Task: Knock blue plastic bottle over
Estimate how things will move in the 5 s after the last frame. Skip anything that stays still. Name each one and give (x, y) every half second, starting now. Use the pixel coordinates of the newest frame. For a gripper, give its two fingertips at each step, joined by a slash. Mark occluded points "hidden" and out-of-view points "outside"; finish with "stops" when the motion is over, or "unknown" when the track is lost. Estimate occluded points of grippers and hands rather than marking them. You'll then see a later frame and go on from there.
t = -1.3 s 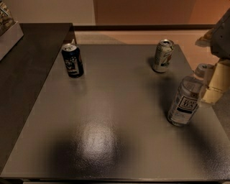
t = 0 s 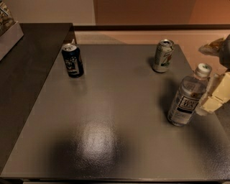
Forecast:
clear plastic bottle with white cap: (188, 97) (188, 97) (188, 97) (188, 97) (187, 99) (188, 96) (186, 88) (179, 91) (173, 95) (169, 98) (160, 103)
robot gripper: (199, 112)/(199, 50) (194, 116)/(197, 56) (190, 119)/(195, 62) (184, 119)/(192, 69) (178, 107)/(187, 85) (177, 102)/(186, 83) (174, 96)/(181, 79) (169, 99)/(174, 81) (164, 105)/(169, 84) (163, 108)/(166, 87) (164, 116)/(163, 88)

